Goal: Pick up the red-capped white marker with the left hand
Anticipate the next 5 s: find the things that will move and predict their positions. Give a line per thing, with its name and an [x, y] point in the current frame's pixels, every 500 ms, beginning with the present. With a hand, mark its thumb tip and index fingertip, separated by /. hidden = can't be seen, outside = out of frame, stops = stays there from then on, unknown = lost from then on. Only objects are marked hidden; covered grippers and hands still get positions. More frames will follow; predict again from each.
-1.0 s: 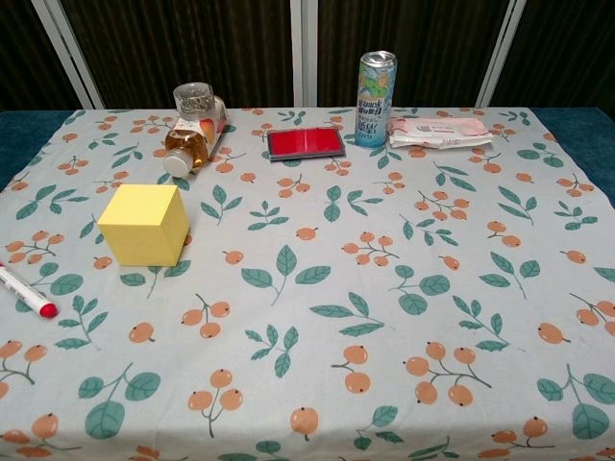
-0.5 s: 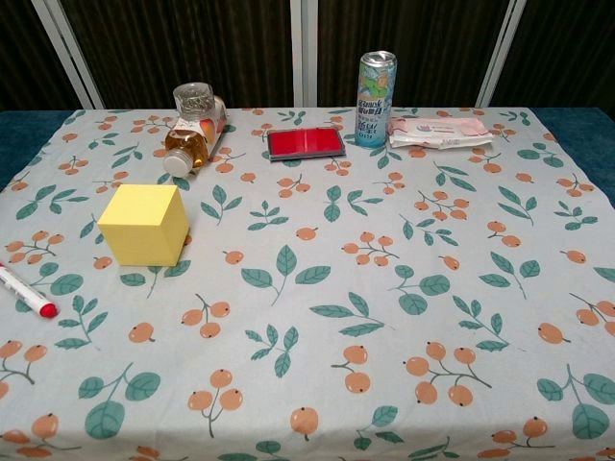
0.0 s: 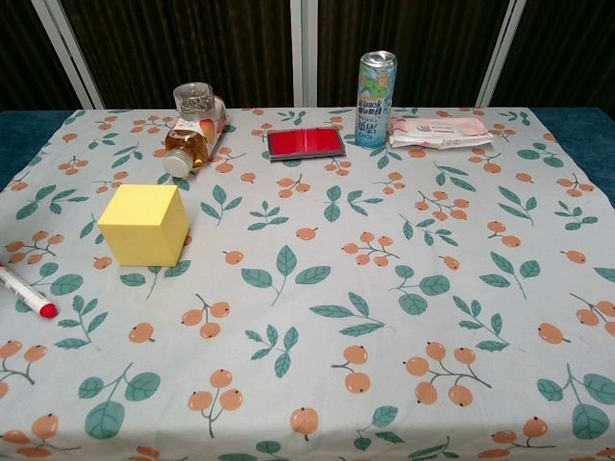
red-capped white marker: [15, 280] [15, 280] [15, 280] [15, 280] [15, 282] [10, 271] [8, 240] [46, 223] [101, 225] [155, 226] [171, 229]
yellow cube: [144, 225] [144, 225] [144, 225] [144, 225] [144, 225] [144, 225] [144, 225] [150, 225] [181, 228] [233, 232] [256, 237]
left robot hand: outside [0, 271]/[41, 244] [1, 287]/[36, 263] [1, 289]/[27, 269] [5, 290]/[15, 274] [4, 279]/[6, 262] [4, 253]/[2, 233] [31, 233]/[20, 218] [88, 233]/[81, 216] [141, 233]/[133, 216] [156, 237]/[149, 218]

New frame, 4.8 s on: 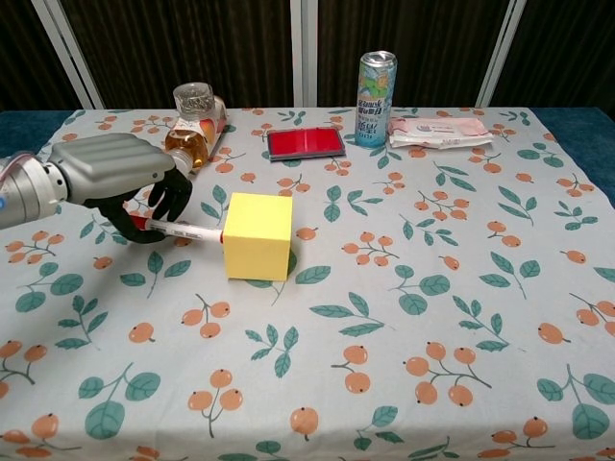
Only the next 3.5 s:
red-capped white marker: [176, 229] [163, 230] [206, 228] [249, 226] [286, 224] [234, 220] [207, 213] [207, 210]
yellow cube: [258, 236] [253, 237] [295, 231] [338, 226] [374, 225] stops
left robot hand: [162, 236]/[156, 218] [147, 238]/[139, 219] [192, 236]/[183, 217] [237, 233]/[227, 216] [274, 231]/[264, 215] [219, 227]/[210, 210] [153, 198]/[162, 170] outside

